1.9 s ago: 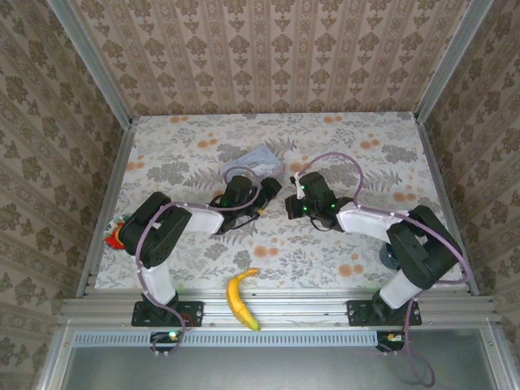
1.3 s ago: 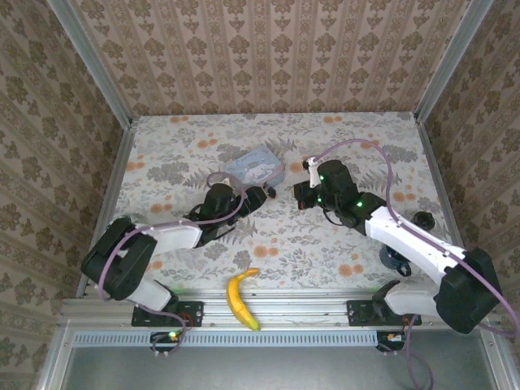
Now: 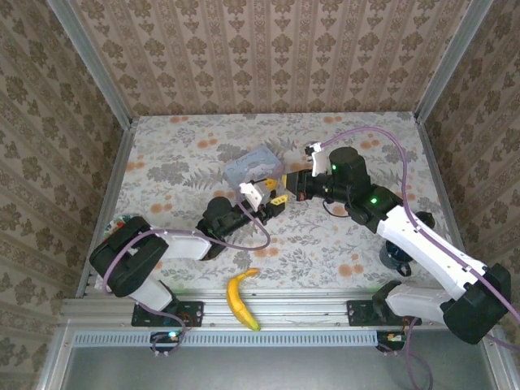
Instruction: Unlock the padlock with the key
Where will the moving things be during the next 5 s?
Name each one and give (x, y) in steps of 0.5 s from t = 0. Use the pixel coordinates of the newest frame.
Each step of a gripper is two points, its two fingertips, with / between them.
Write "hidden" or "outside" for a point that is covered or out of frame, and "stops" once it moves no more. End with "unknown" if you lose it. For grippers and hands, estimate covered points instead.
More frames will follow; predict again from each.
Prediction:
small key: (279, 180) (279, 183) (279, 183) (279, 184) (279, 184) (279, 184) (279, 184) (283, 188) (286, 192) (289, 196) (289, 199)
robot's left gripper: (279, 183)/(288, 195) (280, 182)/(285, 188) (282, 185)/(284, 187) (280, 185)/(281, 186) (277, 182)/(282, 188) (279, 181)/(283, 187) (281, 184)/(283, 186) (281, 185)/(282, 186) (285, 188)/(285, 188) (288, 197)/(288, 198) (290, 199)/(290, 199)
robot's right gripper: (283, 178)/(283, 178) (283, 182)/(283, 182) (283, 182)/(283, 182) (283, 183)/(283, 183) (283, 183)/(283, 183) (283, 183)/(283, 183) (283, 183)/(283, 183) (282, 183)/(286, 182) (290, 184)/(297, 184) (293, 199)/(300, 199) (292, 202)/(299, 204)

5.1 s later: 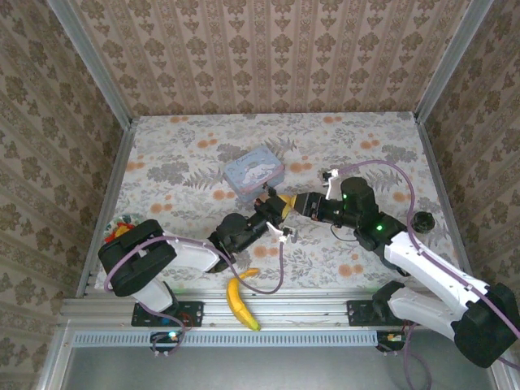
robot's right gripper: (292, 200)/(299, 202) (293, 201)/(297, 202) (291, 200)/(296, 202) (288, 199)/(294, 202) (285, 198)/(292, 201) (282, 196)/(288, 199) (297, 197)/(302, 198) (291, 204)/(295, 204) (293, 203)/(296, 203) (290, 204)/(292, 204) (290, 201)/(292, 201)

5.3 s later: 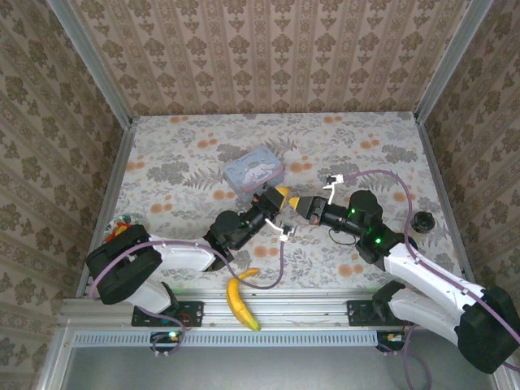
light blue tin box: (254, 173) (254, 173) (254, 173) (255, 172) (255, 169) (256, 166) (256, 165) (255, 163) (254, 161) stops
small key: (287, 200) (289, 197) (297, 195) (305, 198) (312, 203) (316, 206) stops
robot's left gripper: (287, 189)/(287, 189) (282, 180)/(286, 191) (236, 160)/(264, 183) (232, 185)/(260, 185) (249, 194)/(274, 190) (246, 191)/(266, 187) (255, 196)/(276, 192) (259, 187)/(277, 182) (258, 184)/(273, 179) (257, 181)/(270, 177) (256, 182)/(269, 178)
robot's right gripper: (291, 201)/(291, 201) (292, 199)/(292, 199) (302, 194)/(302, 194) (309, 202)/(310, 202) (317, 207)/(317, 207) (321, 209)/(321, 209) stops

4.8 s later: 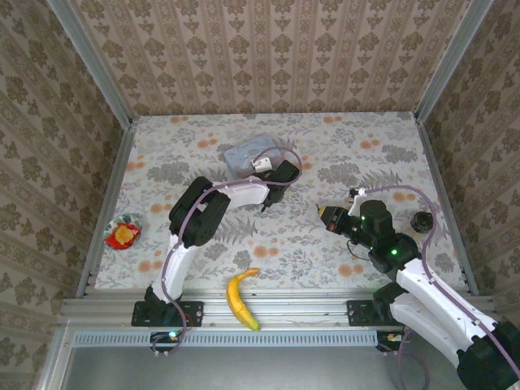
light blue tin box: (254, 160) (253, 158) (255, 159) (264, 171) (268, 175) (271, 177) stops
small key: (317, 206) (316, 206) (315, 209) (314, 220) (308, 220) (301, 218) (294, 215) (293, 211) stops
robot's left gripper: (256, 184)/(269, 179) (257, 180)/(268, 176) (259, 179)/(266, 177) (263, 194)/(270, 191) (281, 205)/(287, 201) (286, 205)/(292, 201) stops
robot's right gripper: (321, 210)/(322, 210) (320, 210)/(321, 210) (319, 211)/(320, 211) (317, 224)/(317, 225) (308, 231)/(308, 231) (299, 221)/(299, 221) (297, 216)/(297, 216) (296, 213)/(296, 213) stops

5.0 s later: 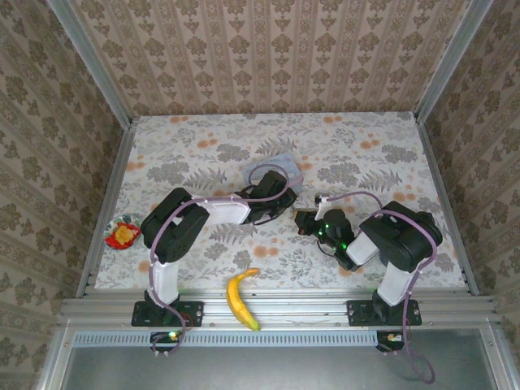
robot's right gripper: (296, 212)/(296, 212) (296, 212)/(296, 212) (297, 217)/(297, 217) (295, 220)/(296, 220) (293, 224)/(294, 224) (293, 222)/(293, 222) (294, 219)/(294, 219) stops

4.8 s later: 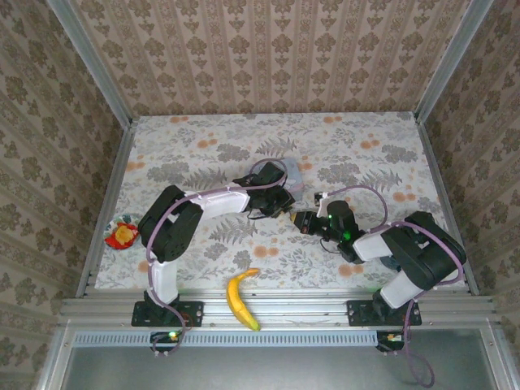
robot's right gripper: (294, 216)/(294, 216) (295, 214)/(295, 214) (296, 213)/(297, 213) (295, 212)/(296, 212) (297, 209)/(297, 210) (296, 206)/(297, 206) (294, 204)/(295, 205) (298, 202)/(303, 204) (299, 213)/(304, 215) (295, 214)/(298, 215) (293, 212)/(296, 213)

